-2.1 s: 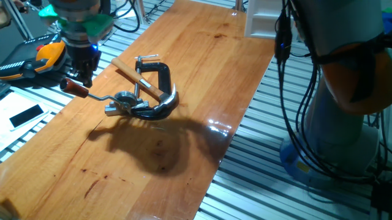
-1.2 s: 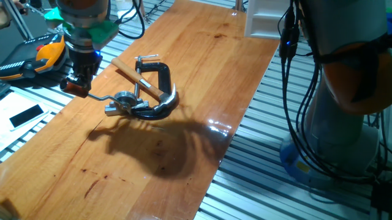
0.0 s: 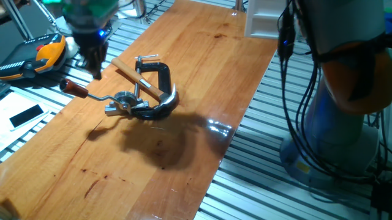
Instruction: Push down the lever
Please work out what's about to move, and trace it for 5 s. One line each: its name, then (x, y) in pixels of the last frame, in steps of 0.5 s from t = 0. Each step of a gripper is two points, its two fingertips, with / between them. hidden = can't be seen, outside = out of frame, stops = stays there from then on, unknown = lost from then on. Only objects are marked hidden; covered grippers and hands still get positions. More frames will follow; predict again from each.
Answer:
gripper: (96, 78)/(96, 78) (98, 68)/(98, 68) (87, 79)/(87, 79) (85, 83)/(85, 83) (85, 83)/(85, 83) (85, 84)/(85, 84) (84, 84)/(84, 84) (80, 86)/(80, 86) (77, 92)/(77, 92) stops

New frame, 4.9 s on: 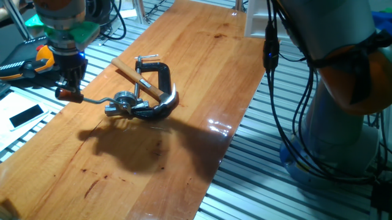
metal lever with brown wooden handle: (85, 99) (85, 101) (85, 103) (85, 106) (85, 108) (85, 109) (85, 111) (86, 112) (86, 114) stops
gripper: (74, 93)/(74, 93) (72, 95)/(72, 95) (71, 98)/(71, 98) (70, 102)/(70, 102) (70, 105)/(70, 105) (70, 106)/(70, 106) (71, 109)/(71, 109) (71, 111)/(71, 111) (72, 114)/(72, 114) (74, 115)/(74, 115) (75, 116)/(75, 116)

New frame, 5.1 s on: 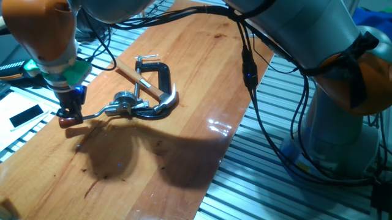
gripper: (75, 116)/(75, 116) (76, 117)/(76, 117) (76, 117)/(76, 117) (76, 117)/(76, 117) (77, 118)/(77, 118) (77, 118)/(77, 118) (77, 120)/(77, 120) (77, 120)/(77, 120) (78, 120)/(78, 120) (77, 114)/(77, 114) (76, 106)/(76, 106)

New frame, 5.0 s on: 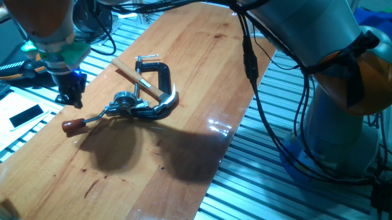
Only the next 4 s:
gripper: (76, 106)/(76, 106) (75, 104)/(75, 104) (75, 104)/(75, 104) (76, 104)/(76, 104) (80, 91)/(80, 91) (90, 78)/(90, 78) (99, 80)/(99, 80) stops

